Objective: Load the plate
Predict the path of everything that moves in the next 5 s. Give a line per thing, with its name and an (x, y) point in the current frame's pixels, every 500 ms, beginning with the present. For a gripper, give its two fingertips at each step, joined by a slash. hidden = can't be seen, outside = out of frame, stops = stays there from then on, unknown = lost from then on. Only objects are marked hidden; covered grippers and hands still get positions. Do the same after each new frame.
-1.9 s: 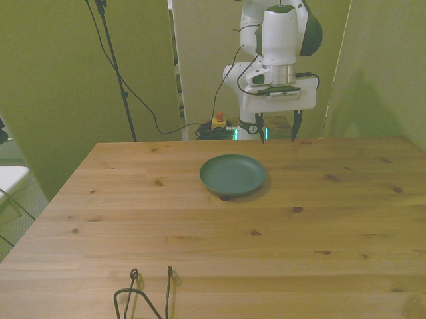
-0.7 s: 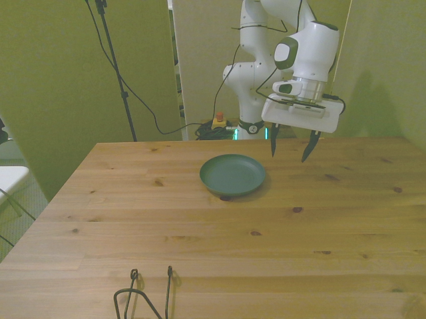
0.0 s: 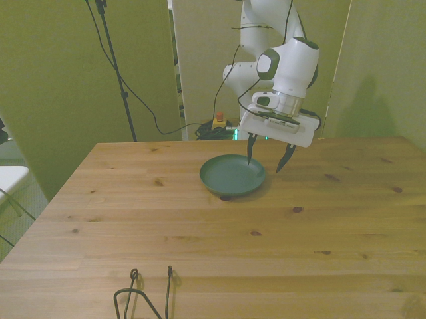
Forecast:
green plate: (232, 175) (232, 175) (232, 175) (232, 175) (232, 174) (238, 172) (256, 167) (275, 155) (265, 158) (219, 187) (190, 206)
robot gripper: (248, 165)/(277, 173) (248, 169)/(276, 176) (249, 171)/(275, 177) (253, 173)/(269, 176) (260, 175)/(264, 174) (268, 172)/(271, 172) (285, 160)/(288, 161) (305, 139)/(307, 140) (296, 139)/(299, 140) (252, 168)/(255, 170) (222, 188)/(226, 190)

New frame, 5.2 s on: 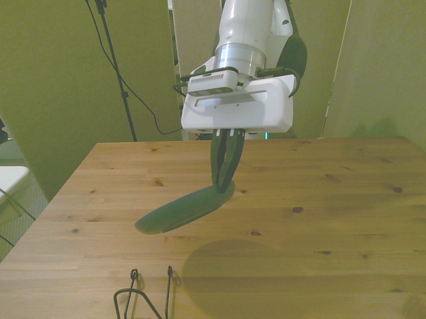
green plate: (185, 209) (144, 224) (119, 238) (116, 251) (116, 256) (119, 258) (122, 261) (120, 270) (116, 274) (120, 275) (124, 276)
robot gripper: (217, 190)/(222, 193) (174, 202)/(179, 205) (147, 214)/(152, 216) (143, 224)/(148, 228) (142, 232)/(147, 235) (146, 234)/(151, 237) (150, 235)/(154, 239) (148, 245)/(152, 249) (145, 249)/(150, 252) (135, 246)/(148, 245) (125, 242)/(146, 238)

